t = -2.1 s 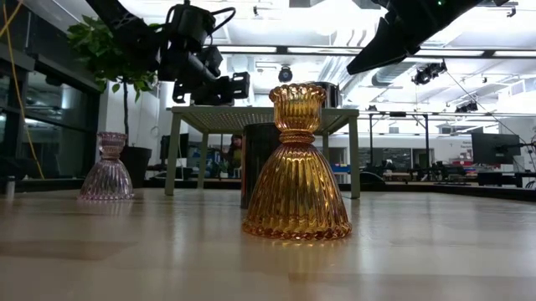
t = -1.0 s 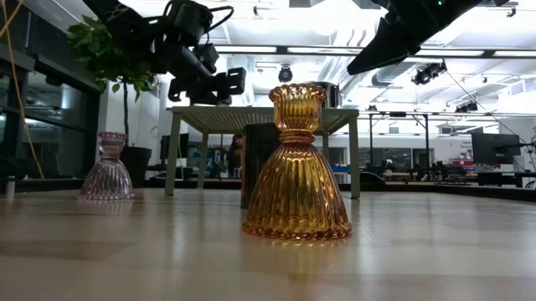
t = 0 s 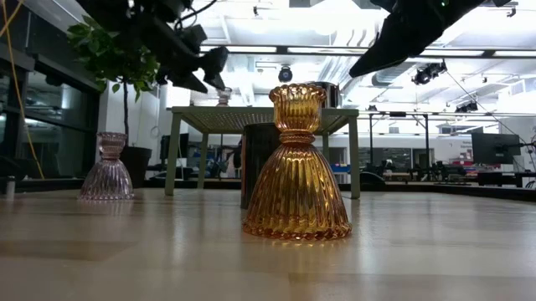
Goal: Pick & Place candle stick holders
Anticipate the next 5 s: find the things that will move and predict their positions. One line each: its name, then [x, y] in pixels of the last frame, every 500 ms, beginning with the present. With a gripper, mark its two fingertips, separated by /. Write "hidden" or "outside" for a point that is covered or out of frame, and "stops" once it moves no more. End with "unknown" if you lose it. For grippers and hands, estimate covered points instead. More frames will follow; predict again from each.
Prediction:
dark ribbed cylindrical candle holder: [272, 166] [272, 166] [272, 166] [272, 166] [272, 166] [272, 166] [272, 166] [272, 166] [272, 166] [280, 166] [316, 167]
robot's left gripper: [209, 90]/[226, 87] [212, 65]/[222, 61] [223, 80]/[228, 70] [235, 83]/[226, 74] [240, 68]/[219, 69] [279, 95]/[253, 109] [265, 118]/[234, 133] [223, 133]/[206, 143] [207, 174]/[207, 174] [242, 172]/[242, 172] [277, 145]/[277, 145]
robot's right gripper: [350, 74]/[349, 76] [351, 74]/[350, 76] [351, 74]/[350, 76] [353, 73]/[350, 75] [354, 72]/[351, 75] [356, 74]/[352, 77] [359, 78]/[355, 80] [360, 80]/[357, 82] [356, 75]/[353, 77] stops

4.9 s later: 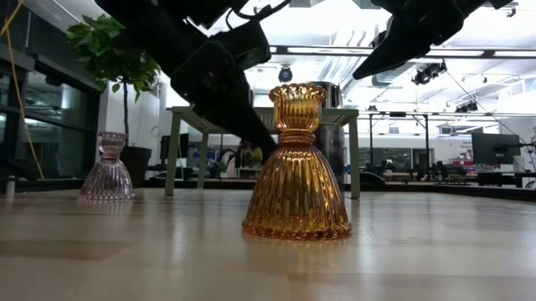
dark ribbed cylindrical candle holder: [313, 166] [328, 168] [328, 168] [328, 168] [328, 168] [328, 168] [328, 168] [328, 168] [328, 168] [329, 168] [333, 162]
robot's left gripper: [273, 148]/[273, 148] [289, 134]/[289, 134] [237, 100]/[237, 100] [201, 78]/[201, 78] [158, 50]/[158, 50] [133, 62]/[133, 62] [124, 74]/[124, 74] [117, 71]/[117, 71] [94, 60]/[94, 60] [112, 66]/[112, 66] [120, 71]/[120, 71]
robot's right gripper: [356, 74]/[353, 77] [355, 72]/[353, 76] [369, 66]/[358, 69] [363, 91]/[347, 91] [369, 119]/[346, 118] [368, 133]/[344, 132] [368, 134]/[344, 132] [370, 142]/[345, 140] [366, 144]/[345, 141] [360, 144]/[352, 143] [366, 144]/[366, 144]

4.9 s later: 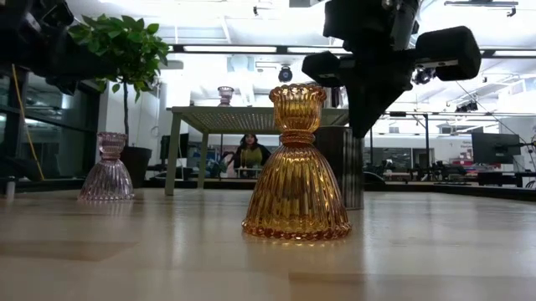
dark ribbed cylindrical candle holder: [332, 168] [335, 137] [333, 99] [309, 52] [292, 57] [284, 72] [277, 87] [279, 92] [281, 97] [289, 94] [301, 86]
robot's right gripper: [364, 145]/[364, 145] [361, 110]/[361, 110] [356, 65]/[356, 65] [326, 17]/[326, 17] [303, 33]/[303, 33] [289, 63]/[289, 63] [286, 68]/[286, 68] [287, 76]/[287, 76] [289, 82]/[289, 82] [292, 79]/[292, 79] [313, 54]/[313, 54]

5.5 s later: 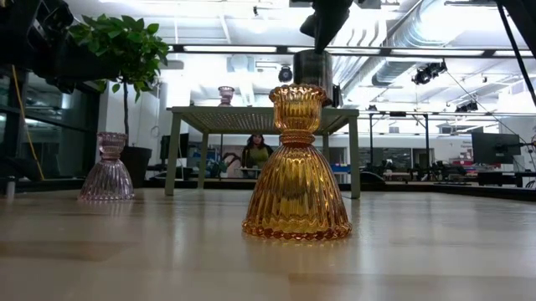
dark ribbed cylindrical candle holder: [313, 79] [317, 79] [320, 80] [324, 84] [327, 89] [323, 88] stops
robot's left gripper: [119, 71]/[119, 71] [120, 70]/[120, 70] [119, 70]/[119, 70] [120, 69]/[120, 69] [120, 69]/[120, 69] [120, 69]/[120, 69] [120, 69]/[120, 69] [120, 69]/[120, 69] [119, 71]/[119, 71] [112, 66]/[112, 66] [112, 63]/[112, 63]
robot's right gripper: [319, 53]/[319, 54] [321, 54]/[321, 54] [320, 55]/[320, 55] [322, 69]/[322, 69] [326, 68]/[326, 68] [322, 65]/[322, 66] [327, 67]/[326, 69] [328, 57]/[325, 62] [357, 2]/[353, 11] [387, 15]/[379, 25] [385, 73]/[378, 78]

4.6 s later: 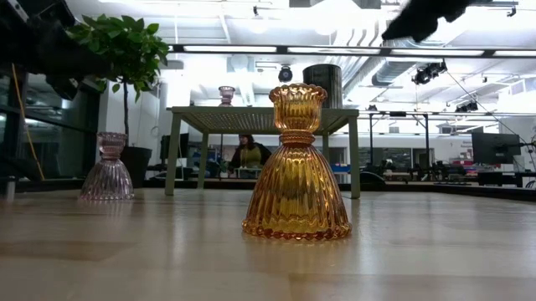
robot's left gripper: [111, 65]/[111, 65] [114, 60]/[114, 59] [122, 57]/[122, 57] [116, 74]/[116, 74] [122, 88]/[122, 88] [126, 87]/[126, 87] stops
robot's right gripper: [389, 30]/[381, 38] [385, 75]/[378, 80] [403, 92]/[392, 98] [414, 87]/[399, 95] [426, 103]/[405, 108] [430, 134]/[397, 140] [391, 181]/[346, 183] [365, 181]/[314, 183] [338, 113]/[284, 130] [321, 124]/[279, 138] [310, 129]/[264, 143]

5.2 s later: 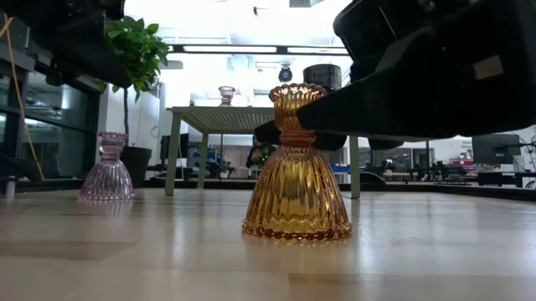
amber glass candlestick holder: [297, 162] [297, 162] [297, 162] [294, 155] [285, 138] [276, 130] [266, 143] [266, 138] [273, 128] [272, 116] [270, 111]
robot's left gripper: [130, 83]/[130, 83] [140, 77]/[140, 77] [143, 75]/[143, 74] [154, 59]/[154, 59] [168, 37]/[168, 37] [203, 42]/[203, 42] [242, 26]/[230, 23] [254, 62]/[233, 62] [246, 72]/[225, 76] [253, 78]/[232, 85] [255, 78]/[236, 86]
robot's right gripper: [304, 119]/[260, 134] [292, 141]/[261, 147] [274, 143]/[251, 148] [268, 139]/[254, 142] [261, 127]/[249, 132] [246, 111]/[238, 118] [233, 126]/[227, 132] [239, 137]/[232, 142] [245, 113]/[238, 120] [244, 101]/[237, 109] [241, 94]/[234, 103]

